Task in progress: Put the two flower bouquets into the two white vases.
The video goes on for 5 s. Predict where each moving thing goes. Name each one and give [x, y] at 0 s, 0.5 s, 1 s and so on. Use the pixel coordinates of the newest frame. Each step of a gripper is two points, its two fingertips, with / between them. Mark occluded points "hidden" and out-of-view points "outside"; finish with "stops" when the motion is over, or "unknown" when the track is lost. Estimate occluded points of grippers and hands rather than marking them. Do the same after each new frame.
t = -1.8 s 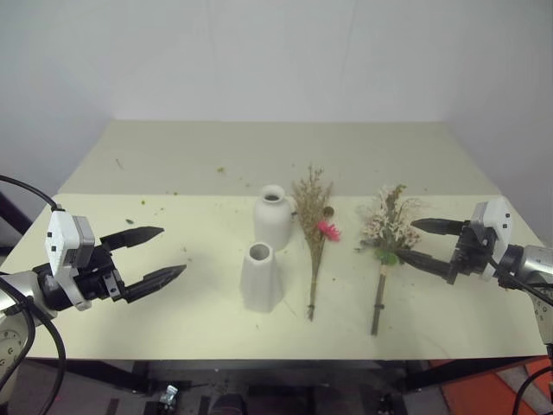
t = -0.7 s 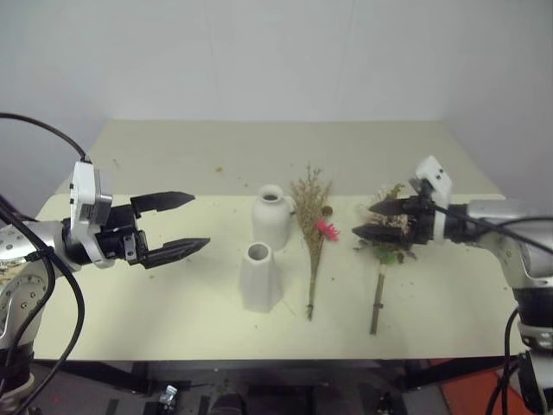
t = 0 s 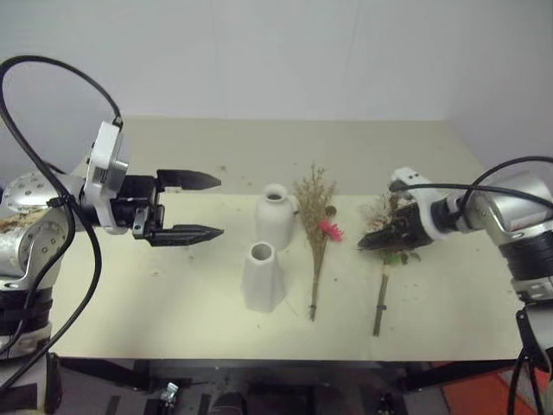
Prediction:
cream and pale pink bouquet: [390, 239] [383, 235] [382, 235] [383, 220] [391, 140] [369, 52] [313, 53] [271, 73] [237, 122] [224, 145] [226, 145]
brown dried bouquet with bright pink flowers: [317, 226] [308, 225] [309, 224] [309, 224] [307, 225] stops
left gripper: [222, 182]/[224, 231] [254, 176]/[250, 223] [251, 181]/[247, 227] [243, 183]/[240, 229] [220, 177]/[225, 218] [193, 175]/[210, 208] [187, 179]/[205, 212] [185, 181]/[204, 214] [186, 181]/[206, 215] [196, 184]/[212, 221] [209, 193]/[218, 233]
right gripper: [362, 239]/[358, 246] [386, 261]/[384, 271] [379, 263]/[377, 271] [380, 253]/[378, 259] [378, 190]/[378, 196] [330, 116]/[332, 122] [286, 116]/[284, 120] [261, 141]/[257, 145] [257, 163]/[247, 178] [289, 177]/[273, 199] [331, 211]/[317, 225]

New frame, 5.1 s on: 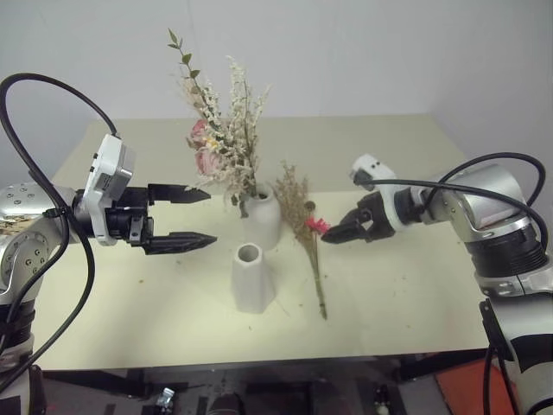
brown dried bouquet with bright pink flowers: [303, 225] [303, 225] [302, 225] [325, 203] [386, 108] [340, 68] [292, 68] [261, 88] [240, 107] [227, 127] [216, 175]
left gripper: [212, 196]/[218, 239] [214, 217]/[214, 264] [213, 224]/[214, 271] [213, 224]/[214, 271] [205, 231]/[205, 275] [191, 237]/[192, 282] [185, 239]/[187, 285] stops
right gripper: [331, 228]/[321, 239] [314, 268]/[310, 276] [306, 279]/[304, 285] [337, 253]/[334, 259] [370, 183]/[367, 188] [313, 157]/[310, 160] [272, 170]/[269, 174] [253, 199]/[250, 203] [243, 222]/[239, 227] [246, 237]/[243, 242] [263, 226]/[257, 252]

